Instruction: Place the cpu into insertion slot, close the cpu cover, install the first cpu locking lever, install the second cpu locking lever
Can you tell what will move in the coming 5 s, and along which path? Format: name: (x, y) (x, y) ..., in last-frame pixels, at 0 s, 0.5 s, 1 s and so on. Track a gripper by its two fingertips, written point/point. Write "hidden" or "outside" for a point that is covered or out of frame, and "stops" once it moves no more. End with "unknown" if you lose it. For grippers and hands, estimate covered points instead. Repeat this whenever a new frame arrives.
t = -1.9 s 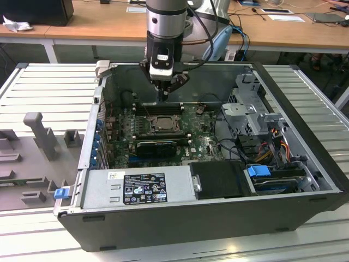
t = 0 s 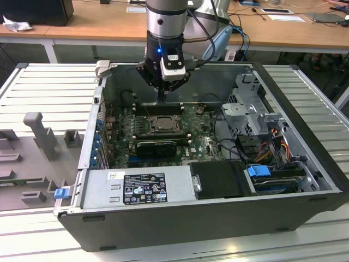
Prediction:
gripper: (162, 106)/(161, 106) (161, 106)/(161, 106) (161, 106)/(161, 106) (161, 106)/(161, 106) (161, 106)/(161, 106) (164, 107)/(164, 107) (163, 107)/(163, 107) (161, 108)/(161, 108) (151, 109)/(151, 109) (145, 110)/(145, 110) (139, 112)/(139, 112)

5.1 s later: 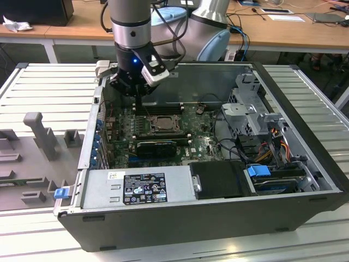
first metal CPU locking lever: (146, 109) (146, 109) (146, 109) (146, 109) (147, 109) (148, 108) (149, 108) (149, 108) (152, 108) (160, 111) (161, 111)
gripper: (138, 112)/(138, 112) (135, 113)/(135, 113) (135, 111)/(135, 111) (135, 108)/(135, 108) (140, 108)/(139, 108) (142, 108)/(142, 108) (143, 108)/(143, 108) (144, 108)/(144, 108) (147, 108)/(147, 108) (156, 108)/(155, 108) (158, 107)/(158, 107)

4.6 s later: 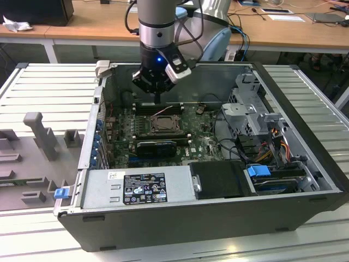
gripper: (157, 108)/(156, 108) (159, 108)/(158, 108) (162, 111)/(162, 111) (163, 112)/(163, 112) (165, 113)/(164, 113) (167, 114)/(167, 114) (168, 115)/(167, 115) (168, 117)/(168, 117) stops

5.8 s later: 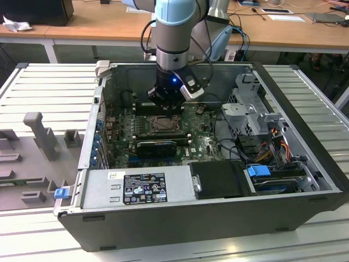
gripper: (169, 119)/(169, 119) (169, 115)/(169, 115) (169, 116)/(169, 117) (169, 117)/(169, 117) (170, 117)/(170, 117) (170, 111)/(170, 111) (170, 109)/(170, 110) (171, 113)/(171, 113) (172, 120)/(172, 120) (171, 123)/(171, 123) (171, 125)/(171, 125)

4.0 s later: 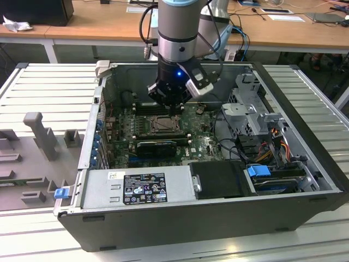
gripper: (172, 120)/(172, 120) (171, 123)/(171, 123) (171, 125)/(171, 125) (170, 128)/(170, 128) (169, 131)/(168, 131) (168, 132)/(168, 132) (163, 132)/(162, 132) (160, 131)/(159, 131) (158, 133)/(158, 133) (156, 137)/(156, 137) (155, 140)/(155, 140)

